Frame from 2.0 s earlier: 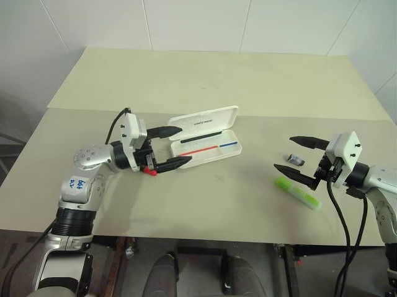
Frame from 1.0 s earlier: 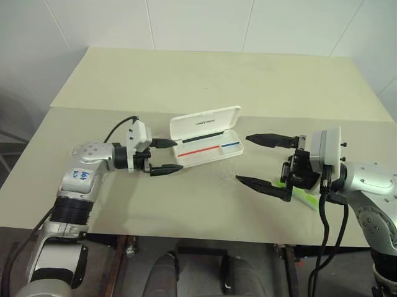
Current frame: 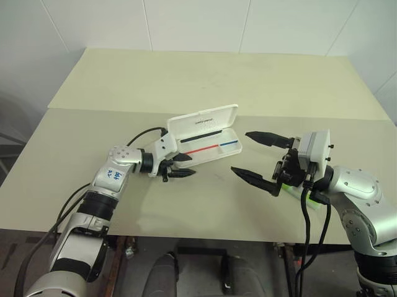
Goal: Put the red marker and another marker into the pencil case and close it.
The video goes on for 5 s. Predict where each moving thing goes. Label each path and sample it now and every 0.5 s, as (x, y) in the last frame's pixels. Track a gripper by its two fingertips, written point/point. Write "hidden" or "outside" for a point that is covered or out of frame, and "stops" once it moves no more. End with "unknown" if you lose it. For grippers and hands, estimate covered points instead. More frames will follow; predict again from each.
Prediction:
white pencil case: (205, 137) (204, 138) (222, 154) (224, 166) (223, 168) (217, 168) stops
black marker with red cap: hidden (134, 166) (136, 165) hidden hidden (130, 168) (129, 168) (126, 170) (126, 169) (126, 171) (125, 173)
green highlighter: (298, 193) (297, 192) (301, 196) (299, 192) (298, 192) (292, 189) stops
small purple eraser: hidden hidden (298, 161) (295, 159) (295, 159) (289, 156) stops
left gripper: (192, 159)/(196, 172) (189, 163)/(190, 167) (200, 176)/(202, 182) (199, 184)/(198, 193) (200, 182)/(198, 197) (165, 174)/(169, 199) (126, 171)/(140, 195) (116, 152)/(121, 179) (129, 154)/(126, 179) (131, 163)/(125, 187) (125, 170)/(123, 177)
right gripper: (245, 134)/(231, 167) (246, 126)/(230, 160) (274, 142)/(258, 172) (279, 143)/(261, 173) (270, 141)/(254, 171) (265, 125)/(250, 157) (255, 122)/(243, 155) (252, 124)/(240, 155) (261, 125)/(244, 155) (268, 124)/(249, 153) (270, 123)/(250, 152)

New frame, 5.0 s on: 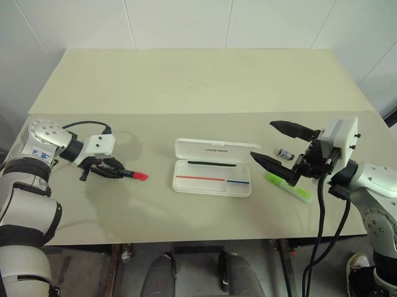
white pencil case: (215, 168) (216, 168) (217, 167) (217, 166) (220, 165) (226, 166) (227, 165) (229, 165) (231, 163) (229, 164) (228, 164)
black marker with red cap: (125, 173) (135, 184) (159, 178) (182, 172) (203, 166) (214, 168) (216, 168) (218, 158) (223, 160) (221, 161) (220, 163)
left gripper: (125, 170)/(123, 177) (135, 181)/(134, 189) (158, 175)/(157, 183) (180, 169)/(180, 177) (201, 163)/(200, 171) (211, 164)/(210, 172) (213, 163)/(212, 171) (215, 155)/(214, 163) (221, 156)/(219, 163) (216, 164)/(211, 178) (210, 171)/(203, 192)
right gripper: (270, 123)/(250, 152) (269, 126)/(251, 156) (266, 140)/(251, 173) (262, 154)/(251, 190) (258, 164)/(249, 202) (255, 161)/(246, 198) (255, 160)/(244, 197) (252, 159)/(241, 196) (253, 157)/(241, 193) (257, 155)/(244, 189) (260, 153)/(246, 186)

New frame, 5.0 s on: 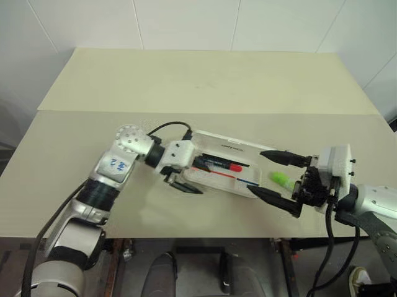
green highlighter: (293, 187) (293, 186) (290, 184) (290, 184) (304, 179) (249, 183) (209, 178) (200, 174) (203, 174) stops
left gripper: (210, 171)/(203, 192) (189, 165)/(179, 199) (197, 158)/(187, 192) (198, 157)/(189, 191) (184, 155)/(176, 187) (172, 156)/(166, 188) (169, 160)/(163, 192) (171, 163)/(164, 196) (172, 164)/(165, 196) (173, 163)/(166, 196) (184, 160)/(177, 193)
right gripper: (260, 153)/(246, 186) (301, 170)/(285, 192) (305, 174)/(291, 192) (297, 183)/(288, 191) (311, 178)/(304, 188) (256, 180)/(251, 192) (215, 174)/(211, 186) (204, 168)/(200, 184) (208, 163)/(204, 189) (220, 157)/(215, 191) (289, 154)/(280, 181)

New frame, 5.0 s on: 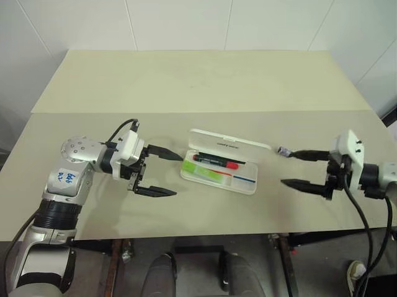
white pencil case: (223, 161) (225, 162) (224, 162) (222, 162) (219, 161) (216, 160) (214, 160) (218, 162) stops
black marker with red cap: (215, 161) (217, 162) (216, 162) (215, 161) (211, 161) (208, 161) (207, 160) (212, 161) stops
green highlighter: (203, 172) (205, 173) (204, 173) (202, 173) (199, 172) (196, 172) (194, 172) (199, 172) stops
small purple eraser: (285, 152) (288, 153) (286, 153) (285, 152) (280, 150) (275, 149) (271, 148) (295, 173) (274, 178) (255, 179) (237, 179)
left gripper: (184, 160)/(177, 193) (207, 151)/(201, 186) (202, 122)/(201, 157) (204, 114)/(203, 149) (205, 114)/(204, 149) (207, 115)/(206, 150) (209, 115)/(208, 151) (203, 131)/(200, 166) (197, 138)/(195, 172) (190, 145)/(188, 178) (185, 150)/(183, 182)
right gripper: (289, 154)/(280, 181) (283, 147)/(272, 166) (279, 144)/(268, 161) (291, 146)/(278, 162) (288, 148)/(278, 159) (281, 148)/(274, 156) (275, 148)/(270, 153) (300, 172)/(296, 178) (279, 176)/(275, 183) (260, 177)/(256, 184) (242, 177)/(238, 184)

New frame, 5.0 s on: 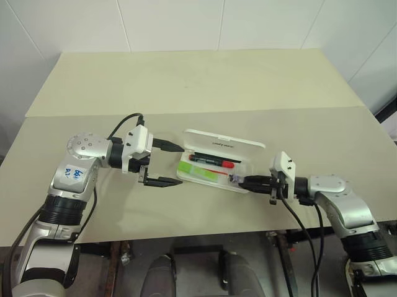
white pencil case: (219, 161) (219, 161) (219, 161) (219, 161) (219, 161) (220, 161) (220, 161) (224, 162) (228, 162) (228, 164) (227, 169)
black marker with red cap: (212, 161) (212, 161) (212, 161) (212, 161) (212, 161) (213, 161) (213, 161) (217, 162) (220, 162) (221, 162) hidden
green highlighter: (199, 172) (199, 172) (199, 172) (199, 172) (199, 172) (201, 173) (202, 174) (205, 174) (208, 174) stops
small purple eraser: (237, 179) (236, 181) (237, 182) (236, 181) (236, 181) (238, 182) (238, 182) (241, 183) (244, 184) (245, 184) hidden
left gripper: (185, 150)/(183, 182) (185, 150)/(183, 182) (178, 154)/(177, 178) (169, 161)/(169, 172) (175, 163)/(175, 167) (174, 163)/(174, 164) (167, 161)/(167, 162) (171, 148)/(171, 150) (188, 136)/(188, 137) (197, 137)/(197, 141) (201, 151)/(201, 155)
right gripper: (242, 177)/(238, 184) (242, 172)/(237, 187) (250, 163)/(243, 191) (258, 160)/(249, 192) (259, 155)/(248, 186) (259, 152)/(247, 183) (255, 152)/(243, 183) (256, 152)/(243, 182) stops

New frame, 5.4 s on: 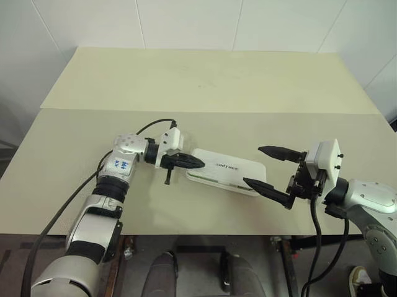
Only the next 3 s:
left gripper: (205, 163)/(204, 166) (208, 164)/(207, 166) (208, 165)/(207, 168) (210, 165)/(210, 169) (195, 155)/(197, 169) (180, 144)/(184, 168) (171, 138)/(177, 168)
right gripper: (258, 148)/(243, 178) (258, 146)/(242, 175) (257, 144)/(240, 173) (255, 146)/(239, 174) (258, 143)/(243, 171) (261, 140)/(246, 169) (262, 139)/(249, 167)

